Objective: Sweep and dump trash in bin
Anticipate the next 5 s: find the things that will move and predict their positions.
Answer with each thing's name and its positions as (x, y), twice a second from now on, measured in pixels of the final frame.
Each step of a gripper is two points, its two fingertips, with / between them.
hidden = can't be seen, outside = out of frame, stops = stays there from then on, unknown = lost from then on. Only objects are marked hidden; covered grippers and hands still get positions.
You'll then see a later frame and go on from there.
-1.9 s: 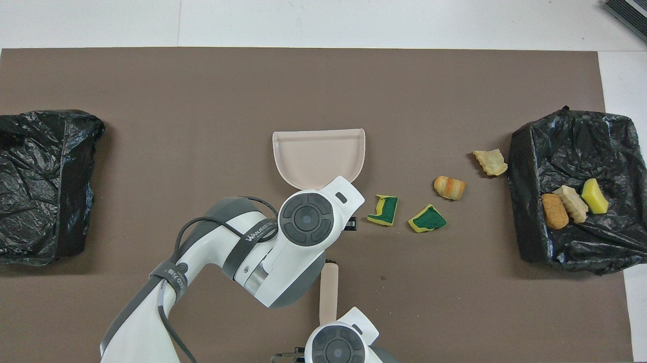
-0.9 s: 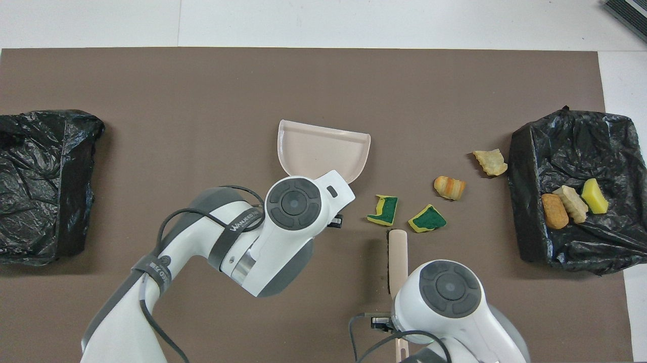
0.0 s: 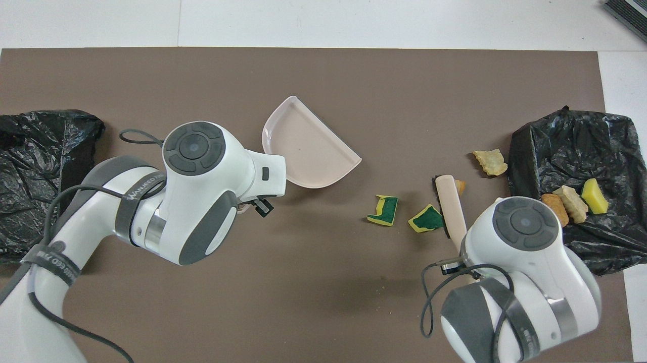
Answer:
beige dustpan: (301, 154) (283, 180) (277, 191) (274, 194) (274, 195) stops
beige hand brush: (460, 235) (504, 185) (484, 184) (438, 202) (479, 186) (507, 177) (503, 177) (459, 194) (451, 198) (480, 195) (486, 206)
small striped croissant piece: (450, 188) (450, 188) (450, 188) (412, 194) (406, 195) (406, 195) (406, 195) (406, 195) (403, 196) stops
pale-bottomed croissant piece: (490, 161) (490, 161) hidden hidden (490, 161) (490, 161) (489, 161) hidden hidden hidden (455, 180)
robot's left gripper: (232, 200)/(225, 189) (221, 208)/(216, 195) (216, 211)/(213, 198) stops
robot's right gripper: (498, 236)/(486, 239) (524, 201)/(513, 204) (497, 209)/(487, 212) (447, 229)/(437, 232) (486, 213)/(475, 215) (523, 202)/(512, 204) (503, 205)/(492, 208) (451, 227)/(442, 229) (457, 227)/(447, 230) (511, 223)/(500, 224) (495, 235)/(485, 236)

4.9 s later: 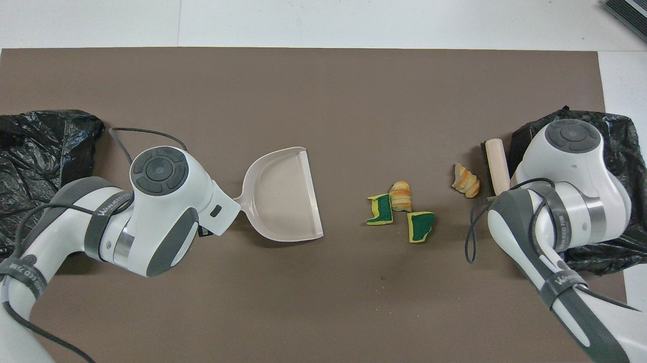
beige hand brush: (504, 198) (451, 218) (417, 227) (365, 235) (314, 247) (364, 260) (394, 261) (421, 258) (431, 254) stops
notched green and yellow sponge: (380, 209) (376, 212) (361, 220) (322, 226) (285, 232) (337, 247) (363, 257) (392, 263) (408, 259) (416, 252) (417, 256)
wedge-shaped green and yellow sponge: (421, 226) (415, 229) (399, 235) (352, 239) (301, 242) (350, 254) (372, 250) (381, 247) stops
small striped croissant piece: (400, 197) (395, 198) (377, 201) (331, 205) (278, 209) stops
pale-bottomed croissant piece: (465, 180) (427, 185) (396, 192) (350, 197) (297, 201) stops
robot's right gripper: (505, 231)/(495, 233) (457, 246)/(447, 248) (404, 261)/(394, 260) (338, 267)/(328, 266) (305, 281)/(295, 279) (365, 292)/(354, 291) (411, 290)/(401, 286) (421, 288)/(411, 284) (434, 281)/(423, 278) (444, 280)/(432, 279) (423, 288)/(413, 287)

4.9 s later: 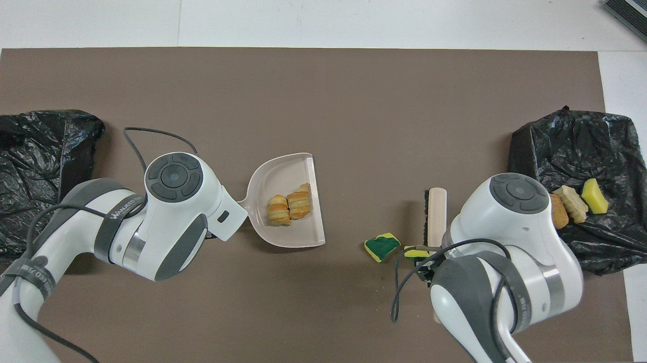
beige hand brush: (438, 253) (412, 252) (362, 238) (334, 219) (358, 214) (393, 208) (407, 204) (414, 216) (370, 223) (325, 227) (324, 231)
notched green and yellow sponge: (419, 255) (400, 260) (349, 241) (320, 220) (337, 213) (369, 211) (378, 204) (388, 202) (349, 204) (309, 201) (304, 196)
wedge-shaped green and yellow sponge: (381, 247) (377, 245) (345, 229) (309, 216) (316, 215) (319, 218) (319, 218) (319, 218) (314, 222) (300, 226) (291, 224)
pale-bottomed croissant piece: (299, 202) (299, 202) (299, 202) (299, 202) (299, 202) (299, 202) (299, 202) (299, 202) (295, 203) (287, 197) (283, 190)
robot's right gripper: (429, 287)/(418, 286) (388, 286)/(378, 284) (358, 266)/(348, 263) (324, 250)/(313, 247) (353, 250)/(343, 248) (395, 235)/(385, 234) (428, 234)/(418, 235) (416, 250)/(406, 251) (370, 252)/(360, 252) (316, 260)/(306, 259) (333, 263)/(323, 262)

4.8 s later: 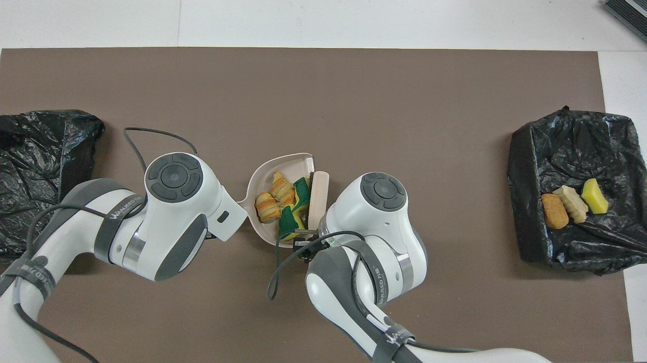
beige dustpan: (276, 202) (275, 203) (274, 205) (248, 202) (189, 192) (127, 182) (69, 174) (35, 166) (13, 157) hidden hidden
beige hand brush: (314, 229) (336, 234) (351, 241) (343, 267) (322, 293) (312, 300) stops
notched green and yellow sponge: (301, 195) (308, 199) (310, 203) (283, 204) (226, 196) (169, 186) (118, 176) (78, 176) (38, 183) (17, 181) (28, 178)
wedge-shaped green and yellow sponge: (291, 223) (292, 226) (291, 228) (260, 225) (200, 215) (142, 207) (90, 200) (69, 198) hidden (4, 204) (16, 207)
small striped croissant piece: (267, 208) (267, 208) (266, 209) (239, 203) (181, 191) (122, 181) (67, 174) (45, 171) hidden (1, 181) (13, 178)
pale-bottomed croissant piece: (283, 190) (284, 191) (284, 193) (259, 189) (204, 179) (145, 168) (90, 158) (67, 154) hidden (40, 158) (45, 161)
robot's left gripper: (213, 215)/(212, 202) (212, 214)/(211, 201) (211, 212)/(211, 199) (177, 198)/(180, 185) (124, 178)/(128, 165) (32, 168)/(35, 154) outside outside outside outside outside
robot's right gripper: (318, 261)/(307, 260) (351, 267)/(341, 267) (365, 275)/(354, 276) (350, 310)/(340, 311) (324, 329)/(313, 329) (320, 333)/(298, 335) (335, 307)/(294, 308) (396, 250)/(352, 253) (461, 200)/(415, 210) (540, 166)/(489, 174) (600, 154)/(546, 156)

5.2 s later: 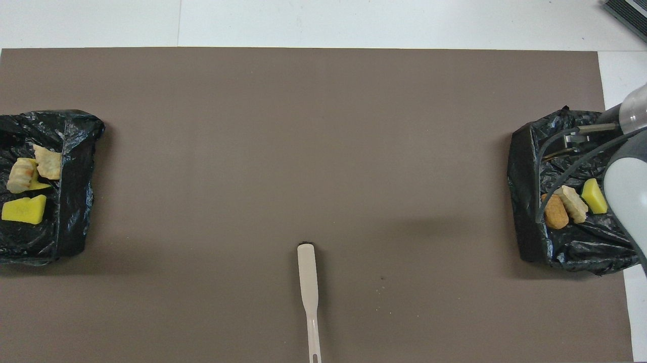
beige dustpan: hidden hidden (5, 149) (53, 142) (126, 138) (180, 135) (228, 135) (269, 141) (302, 149) (312, 152) (315, 154)
robot's left gripper: outside outside outside outside (52, 173)/(44, 158) (155, 187)/(143, 177) (226, 193)/(212, 189) (277, 196)/(263, 194) (305, 201)/(291, 201) (322, 204)/(309, 205) (315, 199)/(302, 200)
robot's right gripper: (612, 154)/(558, 155) (624, 168)/(569, 166) (629, 169)/(573, 167) (622, 174)/(566, 170) stops

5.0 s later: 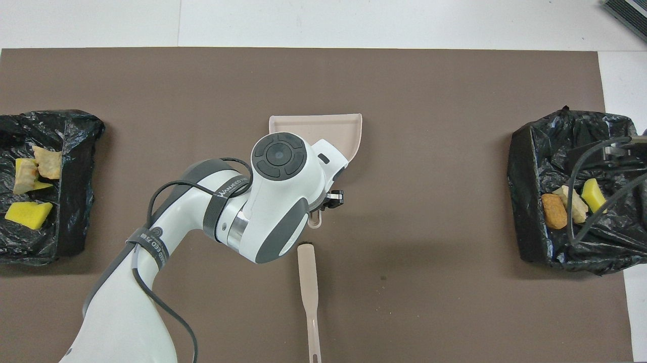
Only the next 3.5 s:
robot's left gripper: (316, 199)/(302, 200) (315, 200)/(300, 200) (304, 184)/(278, 187) (271, 155)/(231, 160) (180, 151)/(134, 149) (108, 186)/(50, 181) (88, 209)/(25, 204) (82, 204)/(19, 200)

